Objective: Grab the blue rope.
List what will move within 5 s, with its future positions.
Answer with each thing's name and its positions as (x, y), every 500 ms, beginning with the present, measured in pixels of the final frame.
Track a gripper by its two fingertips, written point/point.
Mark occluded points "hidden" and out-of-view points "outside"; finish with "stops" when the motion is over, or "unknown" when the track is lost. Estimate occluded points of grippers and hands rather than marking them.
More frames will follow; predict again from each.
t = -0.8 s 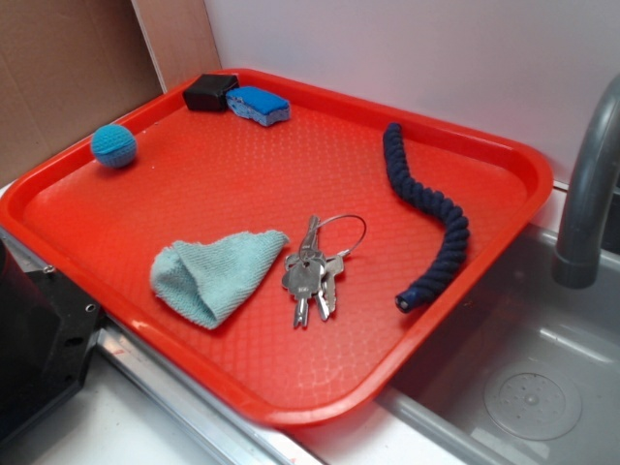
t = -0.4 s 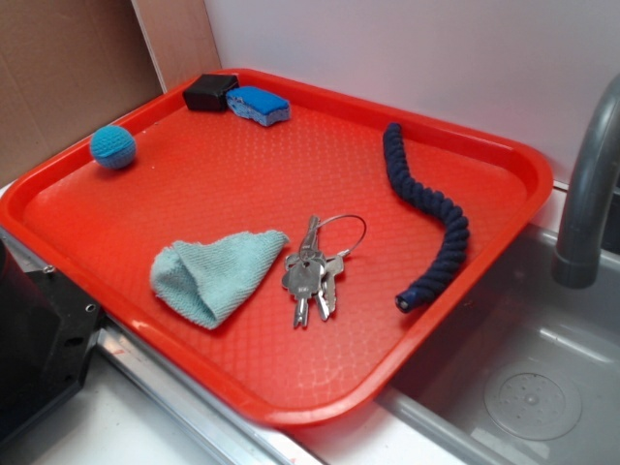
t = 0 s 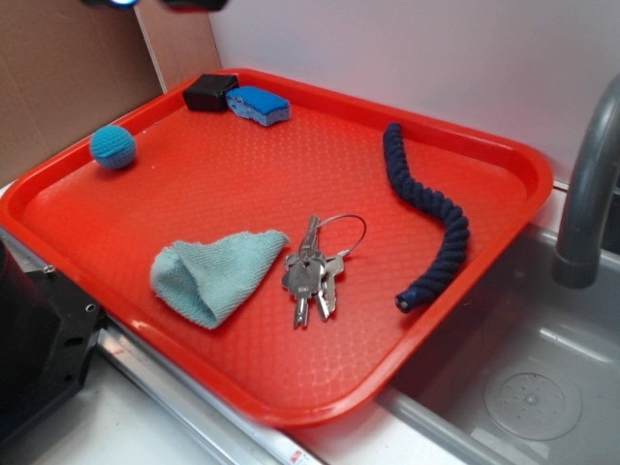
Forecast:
dark blue rope: (436, 207) (436, 207) (436, 207) (436, 207) (436, 207) (436, 207) (436, 207) (436, 207) (436, 207) (434, 209) (426, 219)
robot's right gripper: (130, 5)/(194, 6) (167, 11)/(243, 0) (208, 25)/(286, 15) (311, 113)/(396, 110) (300, 173)/(383, 174) (302, 166)/(384, 164) (302, 160)/(382, 158) (303, 160)/(383, 157) (401, 185)/(487, 180) (394, 191)/(478, 191) (385, 204)/(456, 203)

